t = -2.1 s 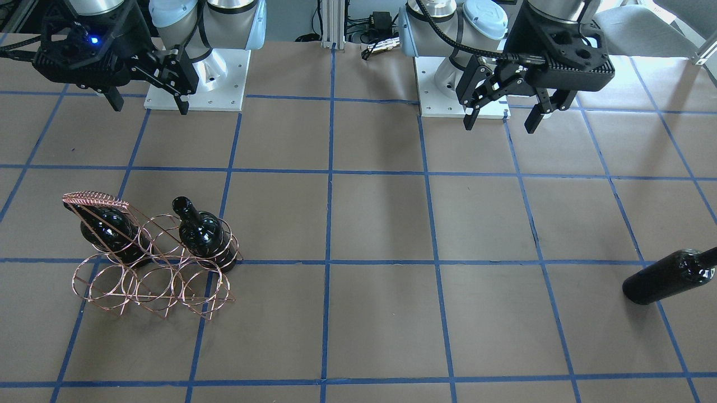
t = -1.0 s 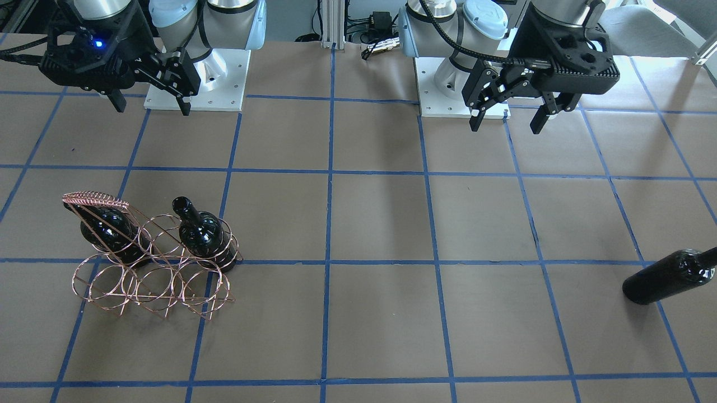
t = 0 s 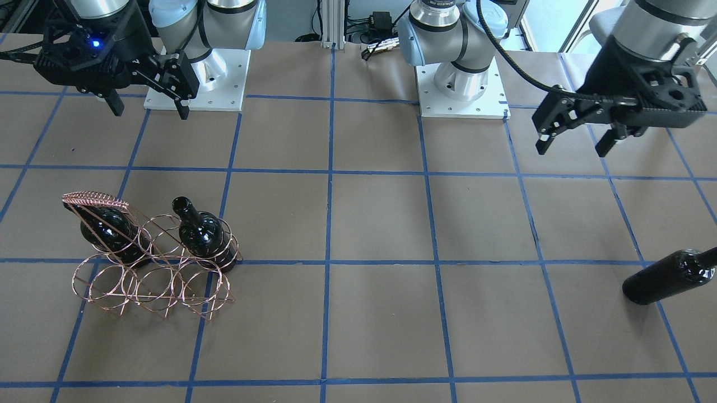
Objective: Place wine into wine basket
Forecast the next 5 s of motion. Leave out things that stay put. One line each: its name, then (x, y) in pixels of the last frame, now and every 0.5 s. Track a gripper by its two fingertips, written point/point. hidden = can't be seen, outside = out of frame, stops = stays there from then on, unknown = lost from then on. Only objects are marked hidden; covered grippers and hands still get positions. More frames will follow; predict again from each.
dark wine bottle: (672, 275) (672, 275) (672, 275) (672, 275) (672, 275) (672, 275) (671, 275) (666, 274) (661, 273) (598, 263) (537, 252)
robot's left gripper: (595, 153)/(540, 151) (677, 180)/(622, 177) outside/(669, 210) outside/(716, 233) outside/(716, 249) outside/(705, 258) outside/(700, 262) outside/(703, 262) (708, 263)/(691, 261) (664, 255)/(646, 254) (573, 235)/(556, 236)

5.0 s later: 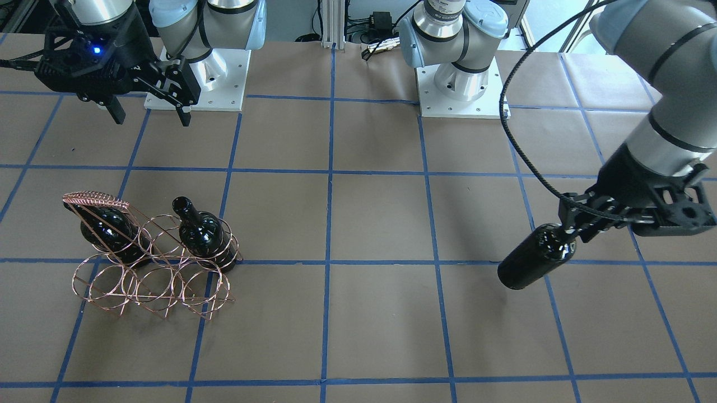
dark wine bottle: (540, 254) (499, 226) (458, 197) (435, 180) (428, 174) (425, 169) (424, 165) stops
robot's left gripper: (580, 237)/(563, 238) (488, 198)/(472, 198) (455, 172)/(439, 170) (457, 167)/(442, 166) (447, 165)/(432, 164) (443, 158)/(429, 157) (443, 160)/(428, 159) (442, 162)/(427, 160) (462, 160)/(419, 156) (492, 158)/(443, 156) (583, 160)/(532, 168)
robot's right gripper: (184, 121)/(123, 118) (184, 121)/(123, 118) (184, 121)/(123, 118) (185, 121)/(124, 118) (185, 121)/(124, 118) (185, 121)/(124, 118) (185, 121)/(124, 118) (185, 121)/(124, 119) (185, 123)/(124, 121) (196, 120)/(136, 118) (264, 124)/(208, 120)

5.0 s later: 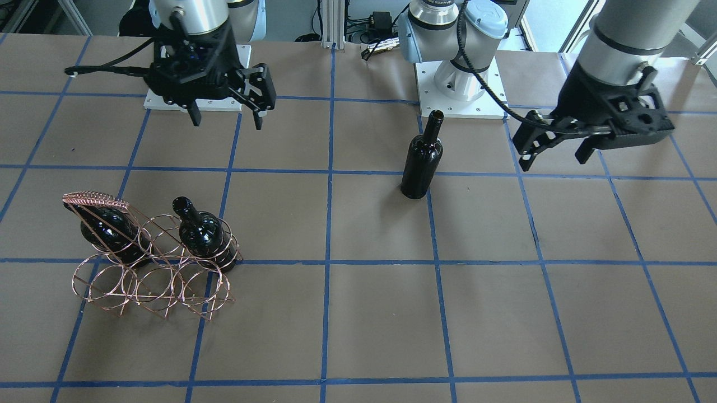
robot's left gripper: (578, 161)/(527, 168) (622, 157)/(575, 169) (622, 150)/(576, 163) (623, 149)/(577, 164) (630, 149)/(586, 164) (633, 148)/(590, 164) (630, 149)/(587, 165) stops
robot's right gripper: (259, 125)/(202, 120) (340, 107)/(288, 100) (420, 104)/(371, 96) (450, 113)/(403, 106) (453, 130)/(408, 122) (452, 140)/(409, 132) (452, 140)/(411, 132) (450, 140)/(413, 133) (450, 138)/(415, 132) (448, 137)/(421, 132) (446, 137)/(422, 133)

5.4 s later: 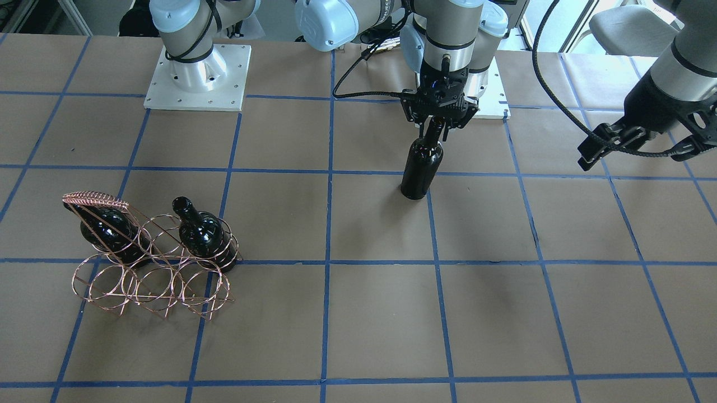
dark wine bottle: (422, 160) (424, 161) (425, 156) (386, 133) (288, 109) (208, 122) (129, 135) (122, 177) (128, 195) (136, 208) (140, 211)
robot's left gripper: (625, 151)/(583, 166) (625, 151)/(583, 166) (625, 151)/(583, 166) (625, 151)/(583, 166) (624, 151)/(582, 167) (613, 159)/(568, 173) (548, 167)/(498, 173) (540, 161)/(489, 166) (550, 157)/(497, 163) stops
robot's right gripper: (444, 138)/(422, 135) (441, 138)/(425, 136) (439, 127)/(423, 125) (399, 97)/(381, 95) (284, 60)/(264, 57) (176, 64)/(153, 61) (109, 84)/(85, 82) (101, 135)/(77, 133) (104, 170)/(81, 168) (112, 174)/(89, 173) (116, 177)/(94, 176)

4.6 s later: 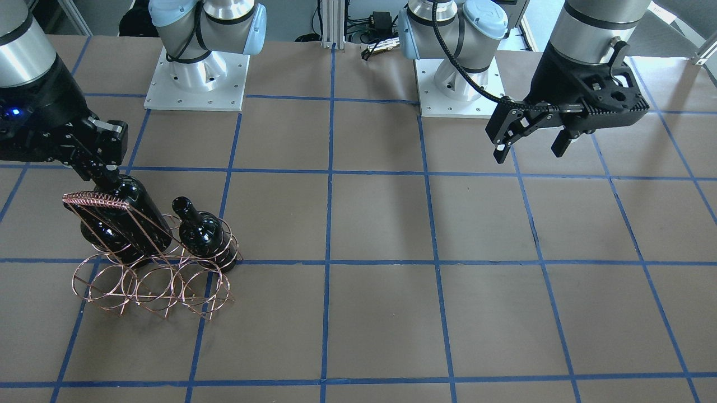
dark wine bottle: (137, 209) (141, 212) (145, 214) (149, 217) (153, 222) (156, 226) stops
robot's right gripper: (113, 175)/(90, 173) (117, 177)/(95, 176) (119, 178)/(97, 177) (126, 180)/(105, 179) (132, 193)/(112, 192) (139, 202)/(119, 201) (143, 207)/(123, 206) (146, 210)/(127, 209) (149, 199)/(99, 195) (176, 153)/(112, 150) (183, 138)/(118, 137)

